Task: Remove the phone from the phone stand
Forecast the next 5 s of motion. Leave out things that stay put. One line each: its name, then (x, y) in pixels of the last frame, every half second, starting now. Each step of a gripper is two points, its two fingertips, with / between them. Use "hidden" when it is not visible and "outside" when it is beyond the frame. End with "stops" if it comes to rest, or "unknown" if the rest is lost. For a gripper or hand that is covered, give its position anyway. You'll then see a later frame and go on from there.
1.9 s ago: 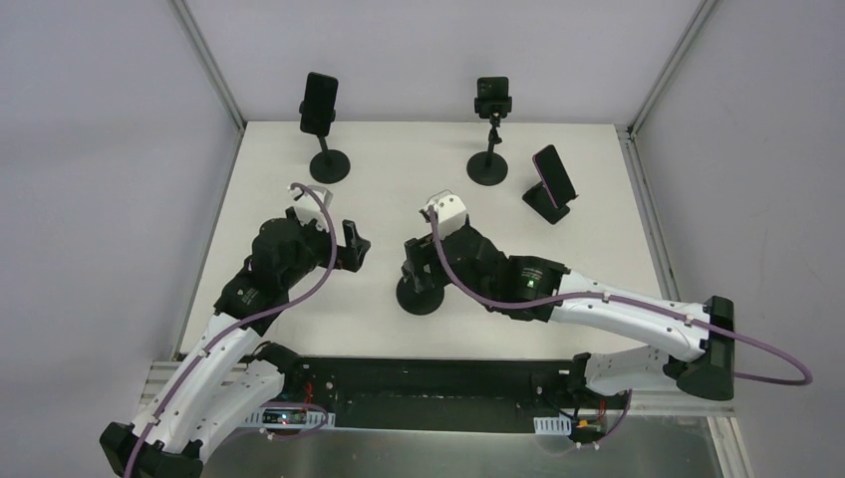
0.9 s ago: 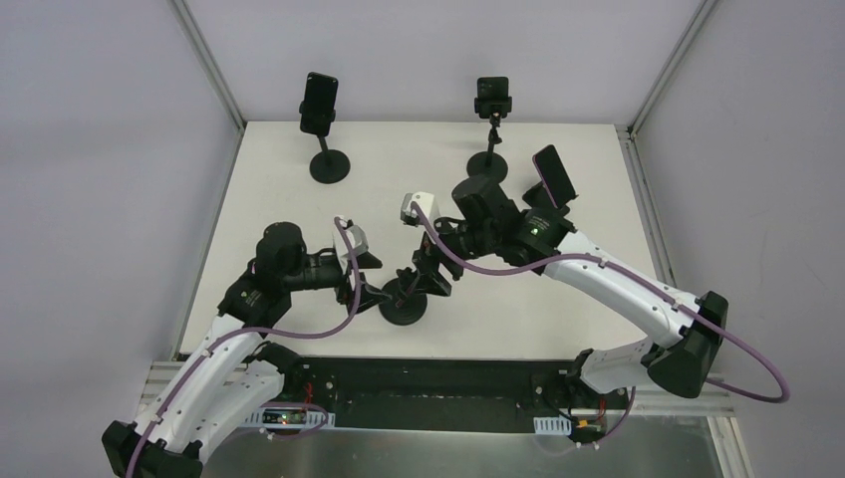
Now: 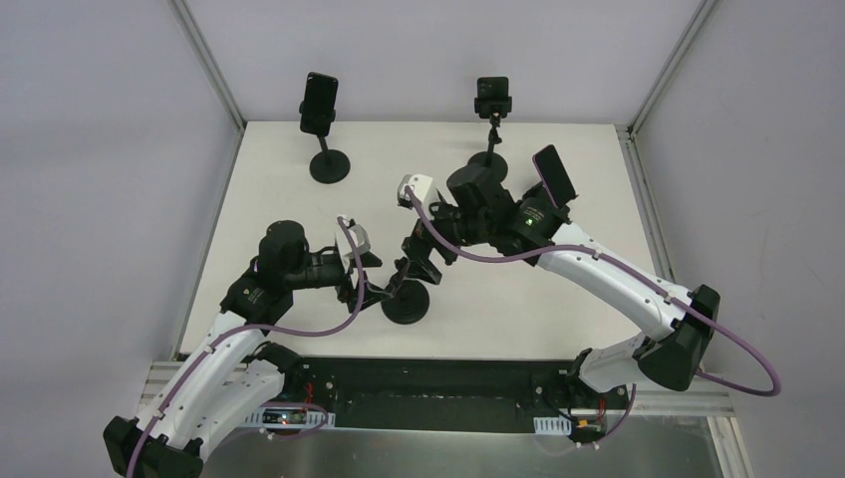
black round-base phone stand: (405, 290) (405, 289) (404, 288) (404, 288) (404, 288) (404, 288) (404, 288) (403, 289) (413, 289) (428, 288) (437, 289)
phone in purple case: (416, 260) (416, 259) (416, 259) (416, 259) (416, 259) (416, 259) (416, 259) (415, 260) (424, 263) (438, 266) (447, 269)
robot's right gripper: (406, 273)/(421, 236) (400, 238)/(428, 209) (420, 200)/(455, 200) (400, 226)/(433, 224) (393, 244)/(428, 235) (381, 257)/(415, 246) (385, 256)/(415, 247) (386, 257)/(414, 248) (391, 256)/(419, 242) (415, 256)/(442, 239) (423, 263)/(448, 244)

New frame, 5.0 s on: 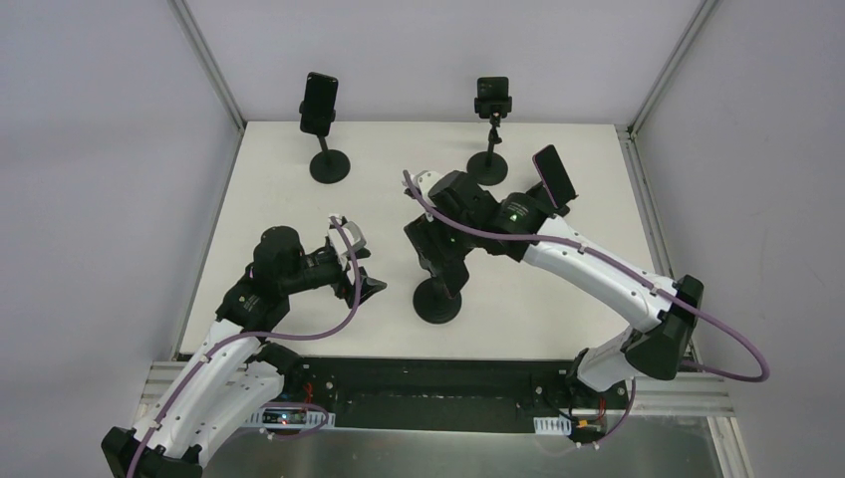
black round-base phone stand: (437, 289) (437, 289) (437, 289) (436, 290) (436, 290) (436, 290) (436, 290) (436, 290) (436, 290) (432, 299) (432, 314)
robot's left gripper: (371, 251)/(387, 281) (371, 251)/(387, 281) (370, 251)/(387, 280) (371, 251)/(388, 281) (373, 252)/(389, 280) (374, 253)/(389, 281) (374, 253)/(389, 281) (374, 253)/(390, 281) (378, 251)/(392, 278) (396, 256)/(406, 286) (419, 265)/(424, 299)
robot's right gripper: (423, 263)/(448, 243) (422, 266)/(448, 244) (415, 257)/(449, 232) (423, 264)/(458, 242) (421, 264)/(453, 244) (424, 267)/(455, 241) (426, 266)/(455, 237) (424, 270)/(449, 243) (426, 266)/(449, 242) (426, 275)/(441, 250) (429, 296)/(437, 268)

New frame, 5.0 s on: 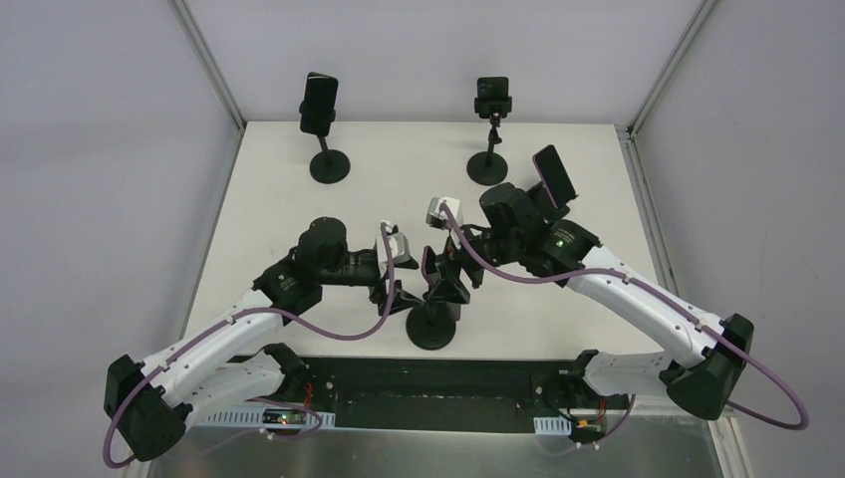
robot's left gripper: (420, 265)/(425, 300) (434, 270)/(437, 298) (441, 281)/(442, 297) (444, 286)/(445, 295) (444, 290)/(444, 300) stops
robot's right gripper: (429, 297)/(436, 269) (429, 298)/(436, 270) (428, 297)/(435, 269) (429, 296)/(437, 269) (437, 308)/(440, 275) (444, 315)/(441, 277) (435, 310)/(435, 275) (436, 320)/(435, 278) stops

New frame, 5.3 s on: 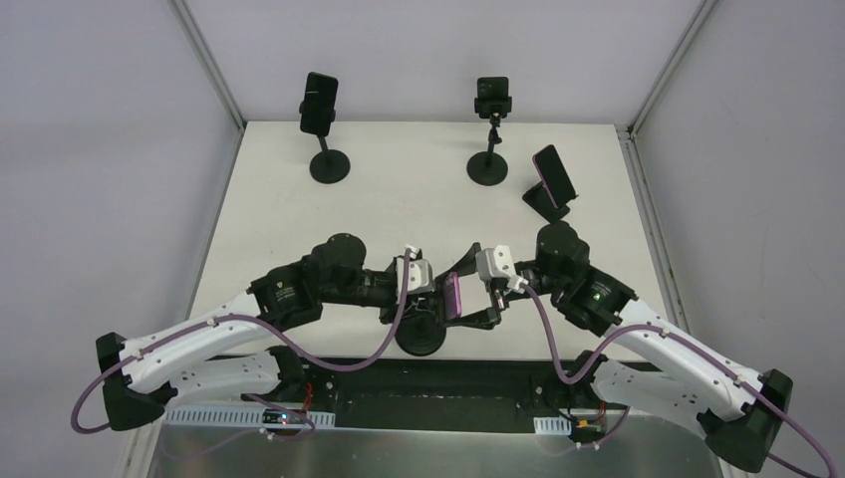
robot's left gripper: (436, 297)/(436, 308) (439, 293)/(441, 305) (437, 288)/(439, 300) (443, 289)/(445, 300) (446, 282)/(450, 309) (447, 282)/(451, 308) (446, 288)/(449, 304) (447, 289)/(449, 300) stops
robot's right gripper: (443, 321)/(436, 282) (452, 321)/(440, 281) (446, 315)/(436, 278) (447, 315)/(439, 279) (448, 316)/(440, 281) (448, 319)/(439, 284) (446, 316)/(439, 280) (442, 309)/(440, 274) (438, 303)/(439, 269) (438, 306)/(437, 271) (432, 308)/(436, 273)

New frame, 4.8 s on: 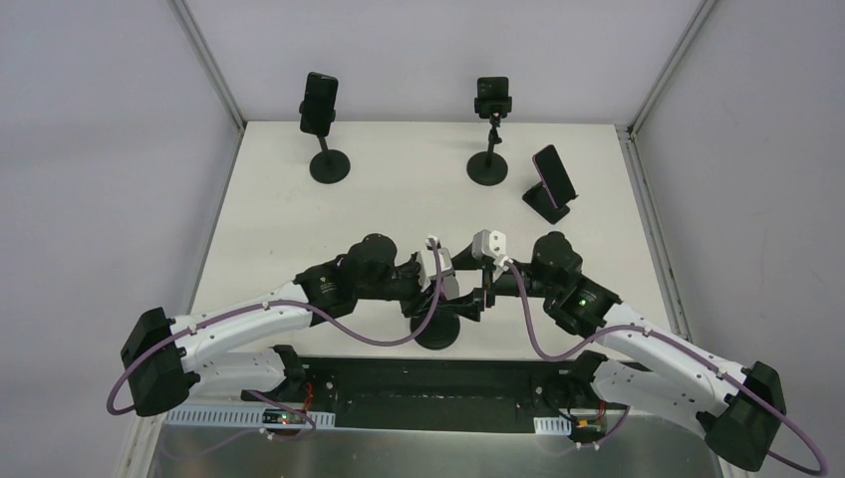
phone in purple case: (446, 281) (445, 281) (445, 284) (444, 293) (444, 297) (444, 299) (447, 296) (450, 290) (449, 282) (445, 272) (448, 269)
robot's left gripper: (444, 286)/(447, 296) (443, 287)/(446, 297) (443, 290)/(446, 299) (446, 297)/(448, 307) (448, 305)/(449, 315) (449, 304)/(450, 314) (451, 299)/(451, 309) (450, 293)/(451, 303) (446, 282)/(448, 291) (440, 271)/(443, 278) (436, 266)/(439, 273)
robot's right gripper: (434, 308)/(436, 273) (430, 309)/(434, 274) (429, 312)/(435, 277) (426, 319)/(430, 283) (431, 328)/(433, 292) (431, 328)/(434, 292) (431, 323)/(435, 287) (437, 321)/(445, 284) (434, 309)/(445, 274) (426, 293)/(443, 261) (427, 289)/(446, 258)

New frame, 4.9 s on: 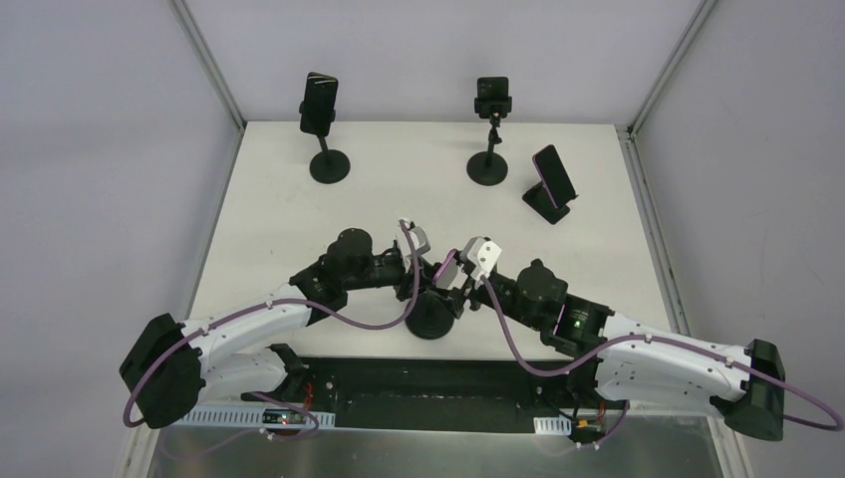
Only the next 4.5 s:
black round-base phone stand: (430, 305) (431, 306) (433, 310) (433, 321) (433, 325) stops
phone in purple case: (448, 269) (448, 269) (447, 275) (442, 290) (442, 293) (442, 293) (442, 292) (444, 288) stops
robot's left gripper: (437, 267)/(440, 274) (436, 266)/(438, 271) (441, 284)/(442, 289) (442, 285)/(445, 307) (438, 276)/(444, 310) (440, 280)/(443, 316) (446, 282)/(447, 316) (450, 297)/(450, 305) stops
robot's right gripper: (426, 288)/(445, 258) (427, 287)/(446, 257) (433, 301)/(436, 266) (433, 316)/(429, 280) (433, 317)/(431, 282) (431, 317)/(431, 282) (429, 310)/(432, 276) (429, 306)/(433, 273) (435, 313)/(437, 279) (442, 316)/(445, 283)

